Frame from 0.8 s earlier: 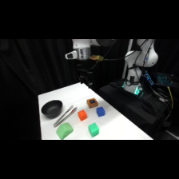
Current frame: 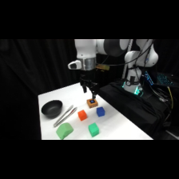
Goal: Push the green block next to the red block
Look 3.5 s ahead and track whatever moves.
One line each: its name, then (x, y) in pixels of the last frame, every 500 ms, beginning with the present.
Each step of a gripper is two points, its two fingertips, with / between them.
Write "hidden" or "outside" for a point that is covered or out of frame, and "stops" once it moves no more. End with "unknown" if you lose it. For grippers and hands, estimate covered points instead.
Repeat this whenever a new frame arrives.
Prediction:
green cube block: (94, 130) (94, 130) (94, 130) (94, 130) (94, 130) (93, 128) (90, 123) (88, 120)
black robot gripper: (85, 92)/(94, 99) (89, 109)/(100, 120) (93, 124)/(105, 137) (94, 129)/(102, 138) (95, 133)/(100, 139) (94, 135)/(96, 138) (89, 131)/(91, 134) (85, 128)/(87, 130)

